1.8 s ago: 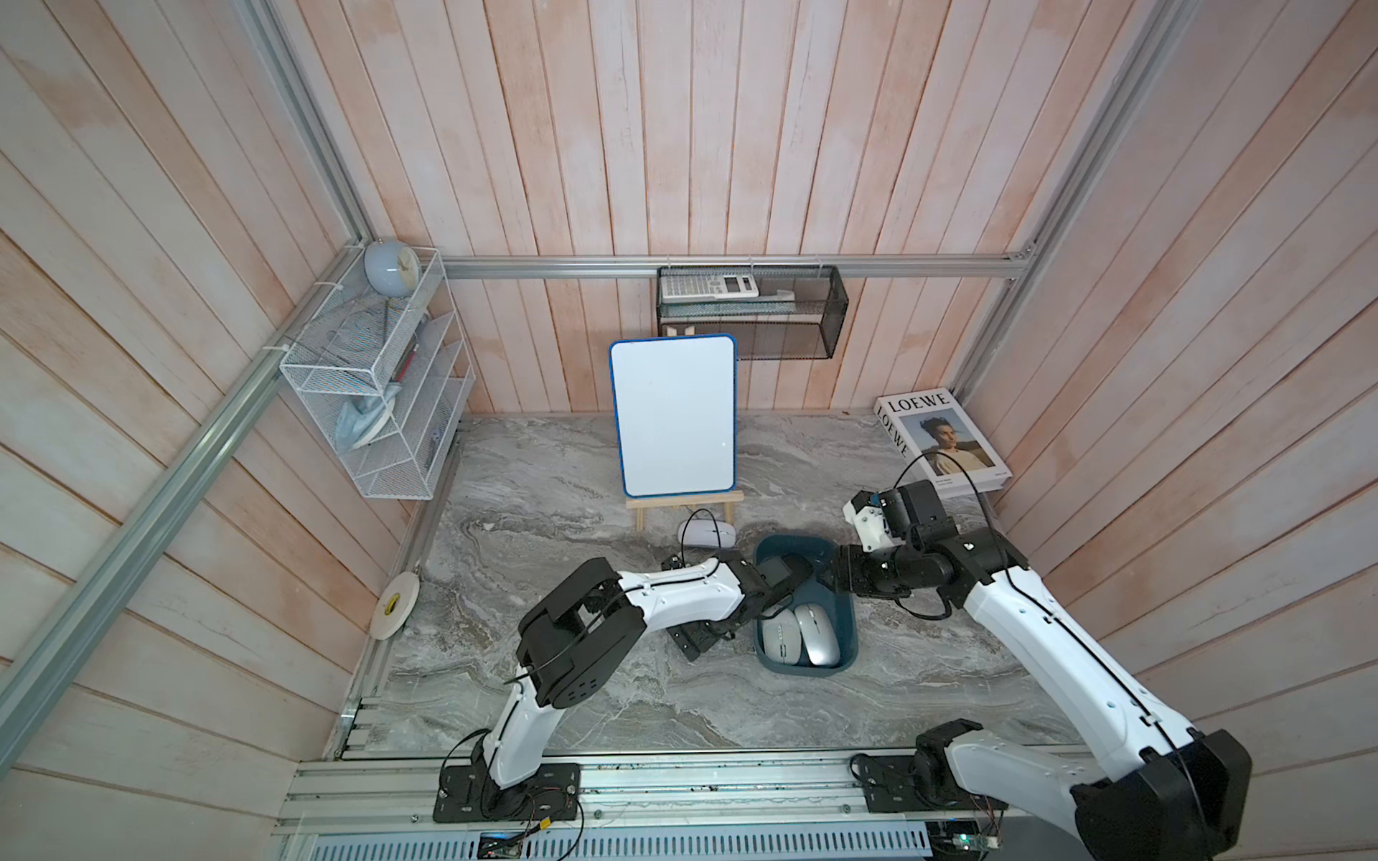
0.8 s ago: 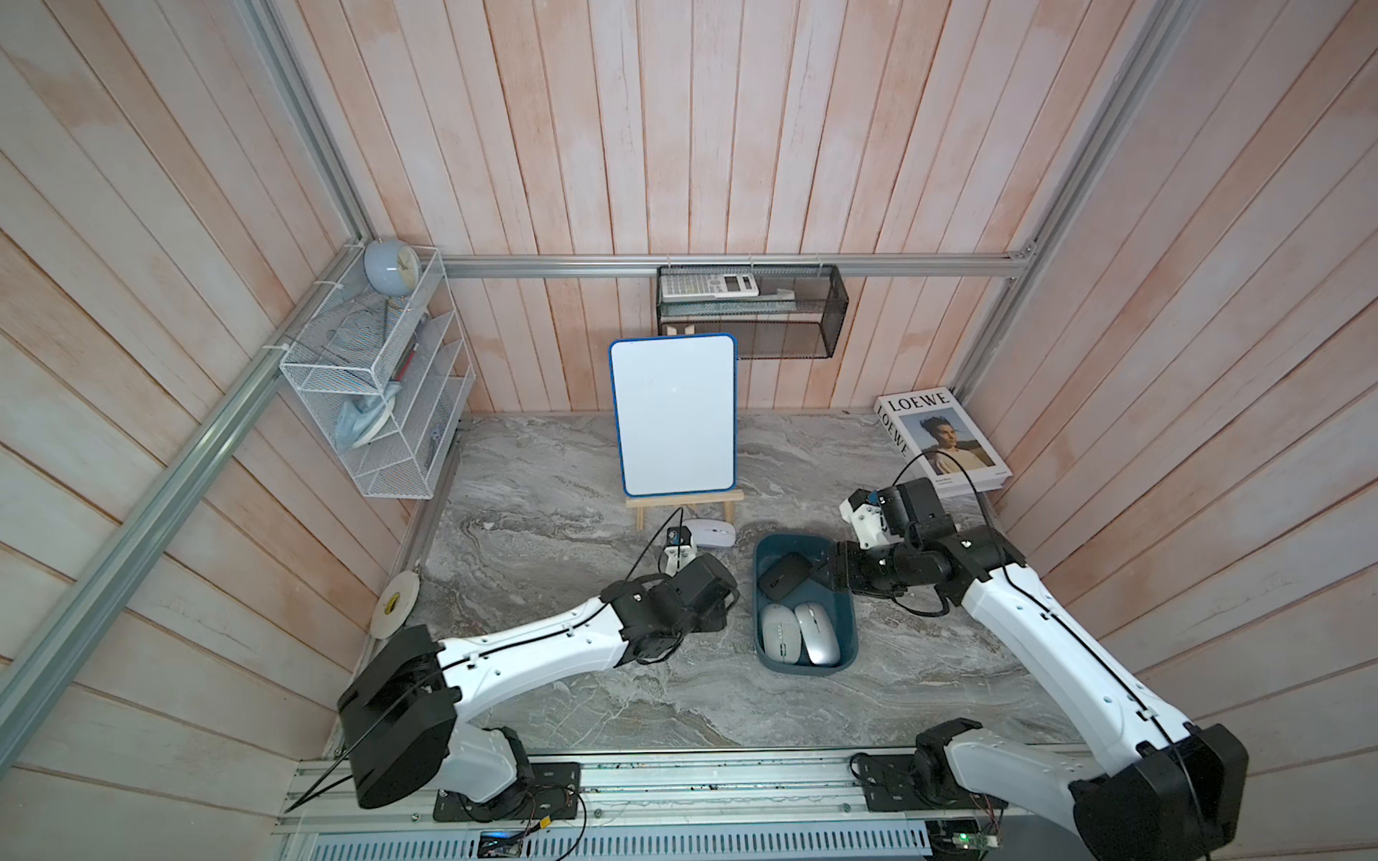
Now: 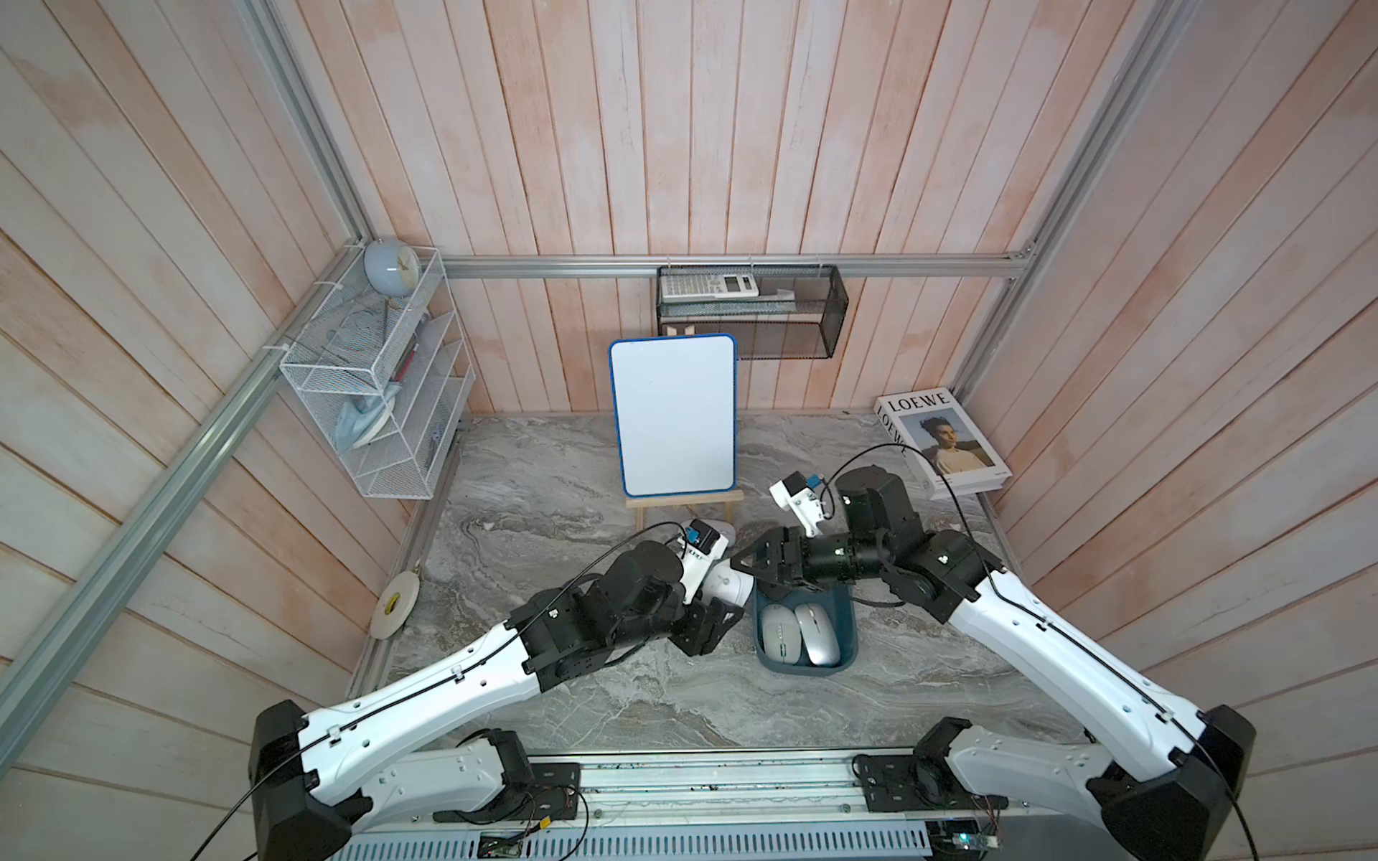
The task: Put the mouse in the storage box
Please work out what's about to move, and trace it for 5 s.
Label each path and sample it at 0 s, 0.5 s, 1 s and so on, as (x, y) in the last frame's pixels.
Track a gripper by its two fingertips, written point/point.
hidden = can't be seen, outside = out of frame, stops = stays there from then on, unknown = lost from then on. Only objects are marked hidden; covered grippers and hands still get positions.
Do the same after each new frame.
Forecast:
white computer mouse: (728, 585) (727, 585) (729, 584) (780, 569) (811, 582) stops
robot's left gripper: (710, 591)/(740, 613) (705, 595)/(735, 617) (702, 594)/(737, 620) (678, 583)/(729, 617) (661, 586)/(713, 617) stops
robot's right gripper: (731, 563)/(752, 571) (716, 579)/(734, 585) (711, 584)/(723, 588) (762, 551)/(774, 559) (811, 565)/(827, 570) (809, 570)/(825, 575) (799, 571)/(818, 578) (808, 574)/(835, 581) (806, 574)/(831, 581) (802, 556)/(813, 559) (791, 564)/(801, 567)

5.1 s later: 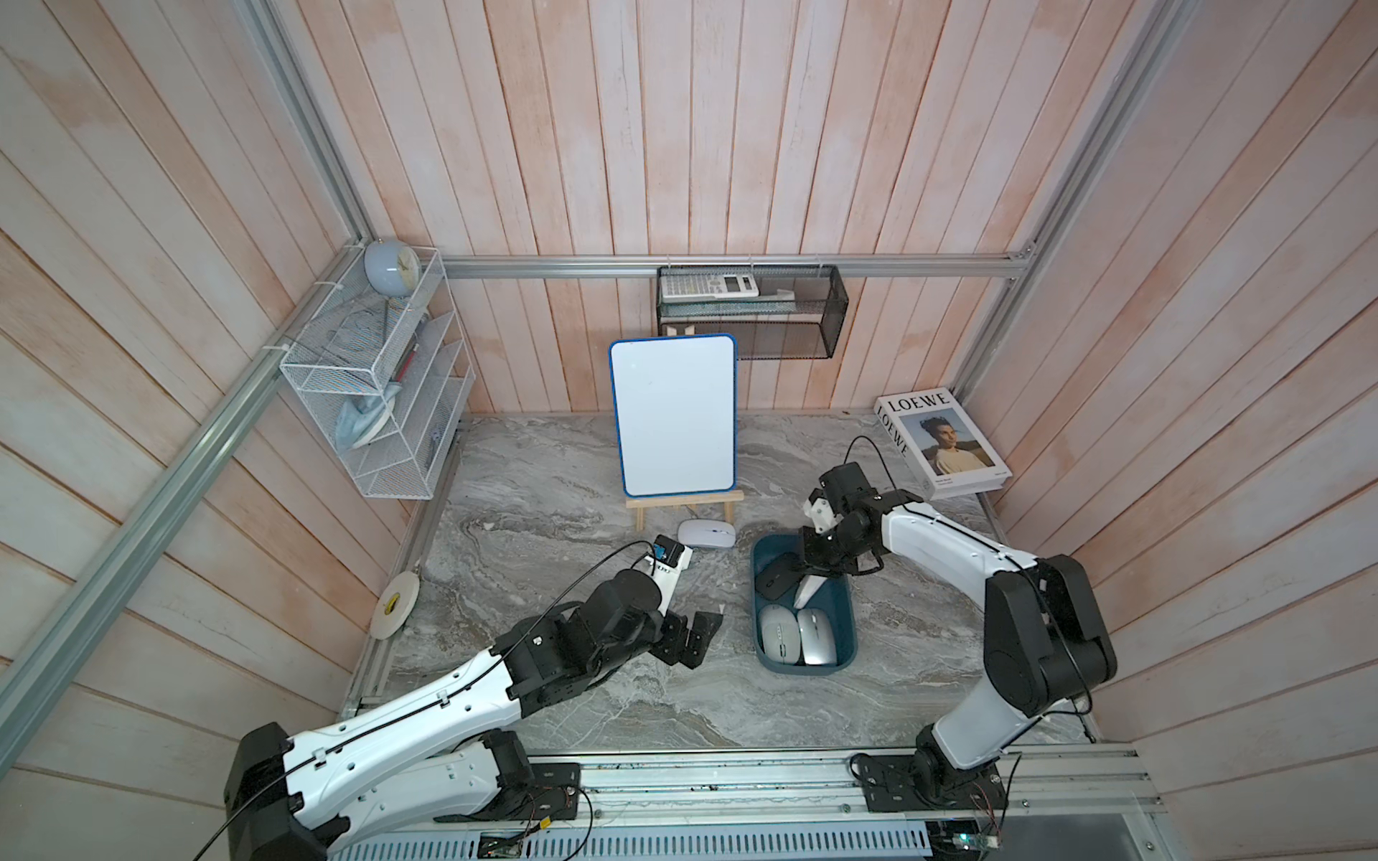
robot's left gripper: (668, 592)/(720, 619) (668, 594)/(720, 621) (654, 584)/(709, 604) (645, 552)/(695, 564) (678, 525)/(719, 549) (680, 532)/(717, 557) (686, 524)/(722, 548) (690, 530)/(725, 553) (689, 557)/(727, 583) (689, 533)/(723, 566) (699, 540)/(726, 575)
robot's right gripper: (792, 568)/(802, 570) (816, 604)/(827, 605) (803, 582)/(823, 585) (795, 550)/(818, 553) (800, 559)/(823, 562) stops

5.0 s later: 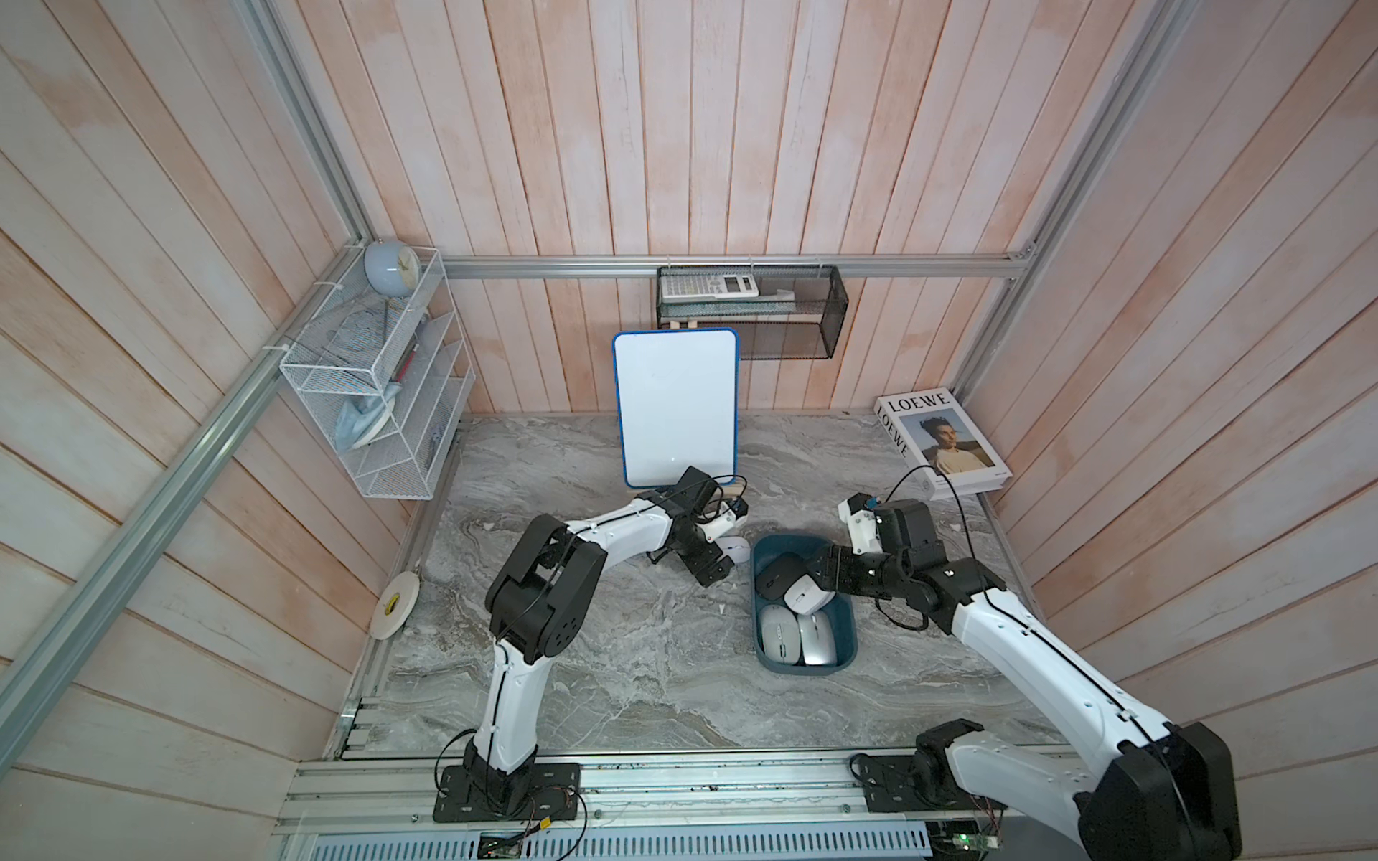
flat pale lavender mouse: (723, 551) (725, 551) (728, 551) (713, 560) (704, 560) (699, 558) (698, 559) (696, 560) (738, 538) (795, 570) (784, 592)
robot's left gripper: (699, 540)/(726, 575) (705, 545)/(725, 572) (708, 553)/(725, 575) (690, 567)/(712, 586) (681, 569)/(707, 588) (679, 571)/(705, 589) (680, 573)/(706, 591) (680, 574)/(706, 592) (664, 562)/(709, 590) (653, 562)/(700, 587) (647, 566)/(695, 588)
robot's right gripper: (804, 565)/(829, 570) (804, 566)/(830, 570) (803, 566)/(829, 570) (803, 567)/(829, 571) (784, 557)/(808, 567) (721, 546)/(738, 555) (701, 552)/(711, 558) (699, 555)/(706, 560) (747, 527)/(753, 533) (800, 559)/(808, 566) (786, 579)/(794, 586)

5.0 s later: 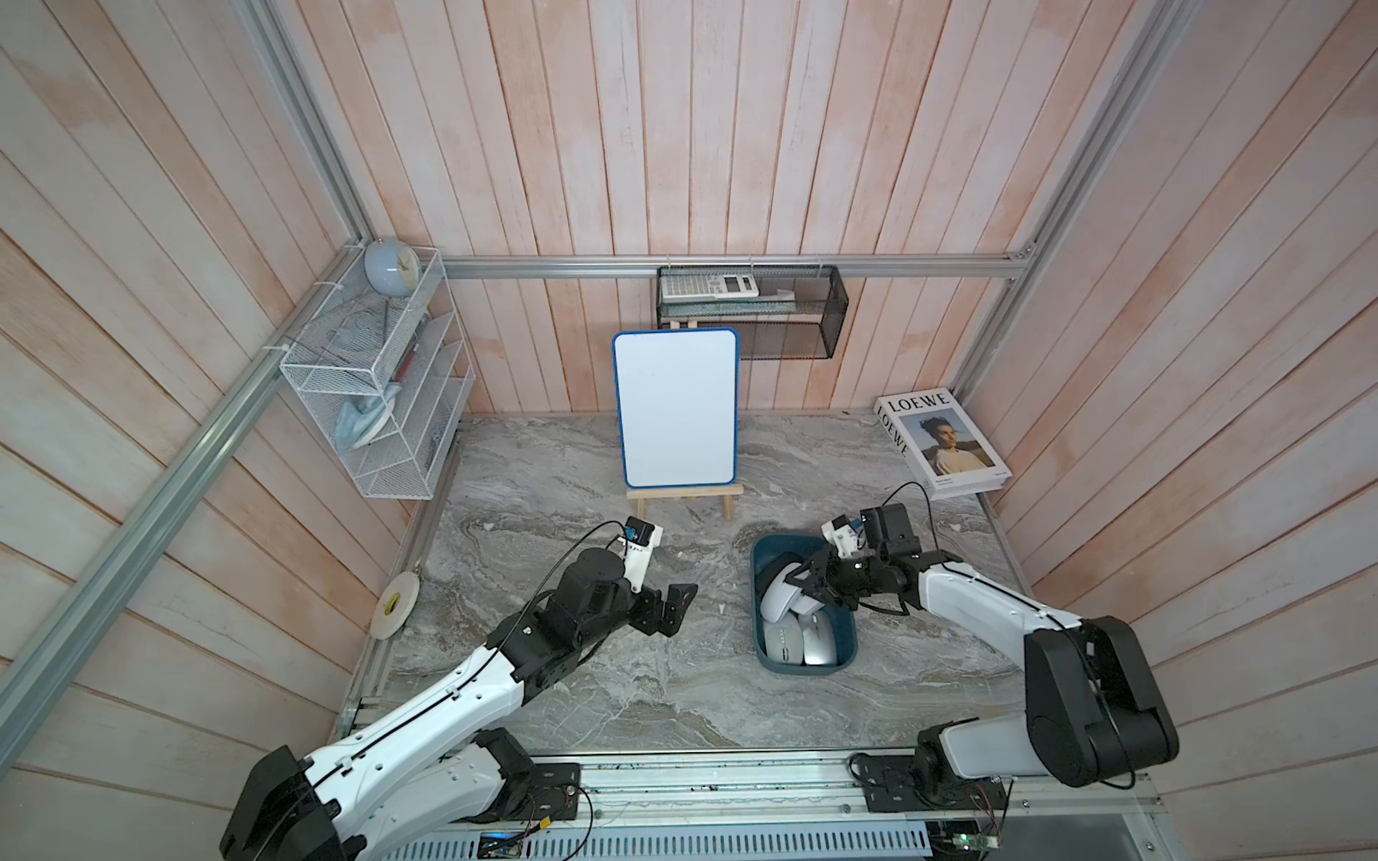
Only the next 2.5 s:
robot's left gripper: (647, 566)/(695, 588) (601, 553)/(657, 565) (484, 563)/(542, 550) (501, 532)/(553, 530) (496, 529)/(551, 521) (493, 525)/(545, 514)
robot's right gripper: (786, 579)/(794, 586) (801, 555)/(828, 570) (891, 556)/(936, 570) (886, 538)/(927, 546) (878, 523)/(929, 532) (869, 520)/(919, 525)

